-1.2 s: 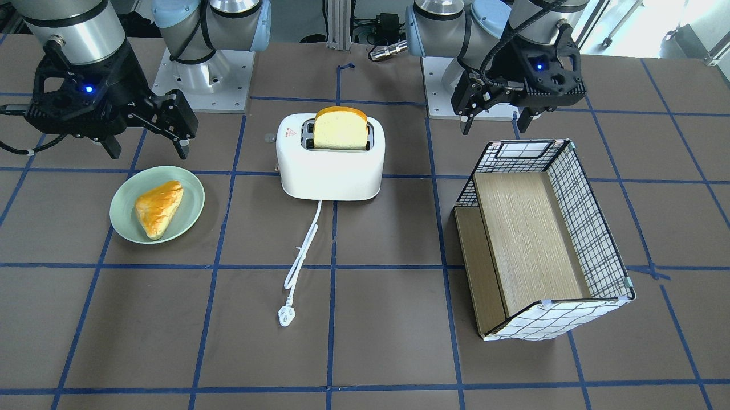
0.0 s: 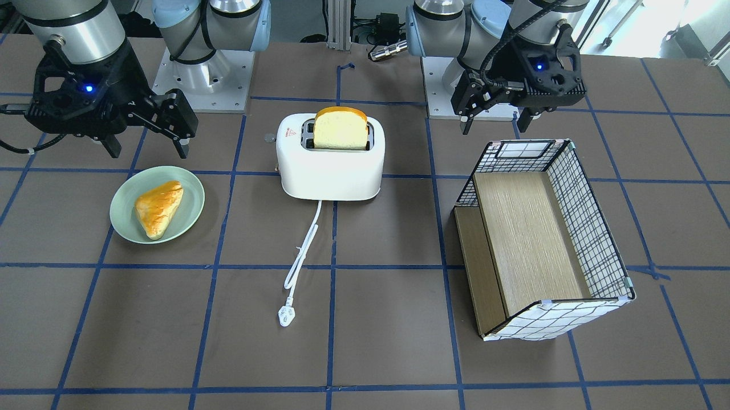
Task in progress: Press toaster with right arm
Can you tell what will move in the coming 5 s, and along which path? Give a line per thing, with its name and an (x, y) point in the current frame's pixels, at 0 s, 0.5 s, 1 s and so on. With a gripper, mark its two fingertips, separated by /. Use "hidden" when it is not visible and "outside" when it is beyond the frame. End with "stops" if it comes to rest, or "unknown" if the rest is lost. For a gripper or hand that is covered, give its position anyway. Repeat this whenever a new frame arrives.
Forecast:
robot's right gripper: (184, 154)/(122, 153) (194, 113)/(137, 110) (201, 70)/(154, 66) (198, 73)/(189, 72) (232, 89)/(232, 89) (258, 99)/(258, 99) (261, 125)/(261, 125) (267, 128)/(267, 128) (270, 129)/(270, 129) stops

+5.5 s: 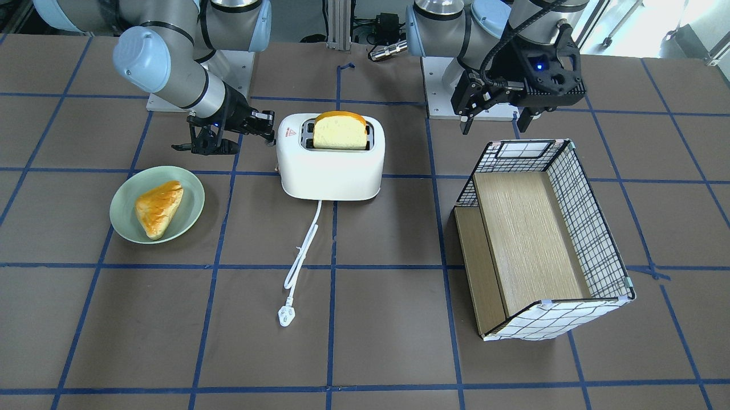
robot's right gripper: (272, 135)/(272, 135) (271, 139)/(271, 139) (268, 144)/(268, 144) (271, 149)/(271, 149) (270, 152)/(270, 152) (257, 154)/(257, 154) (240, 144)/(240, 144) (206, 141)/(197, 140) (192, 144)/(152, 143) (175, 144)/(113, 148) (165, 148)/(98, 149)

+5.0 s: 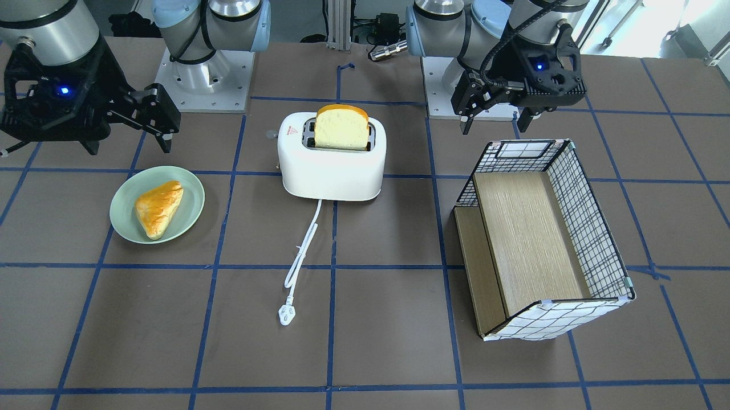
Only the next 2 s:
robot's right gripper: (165, 147)/(98, 149) (179, 152)/(114, 153) (183, 155)/(118, 156) (183, 157)/(121, 157) (186, 165)/(126, 165)

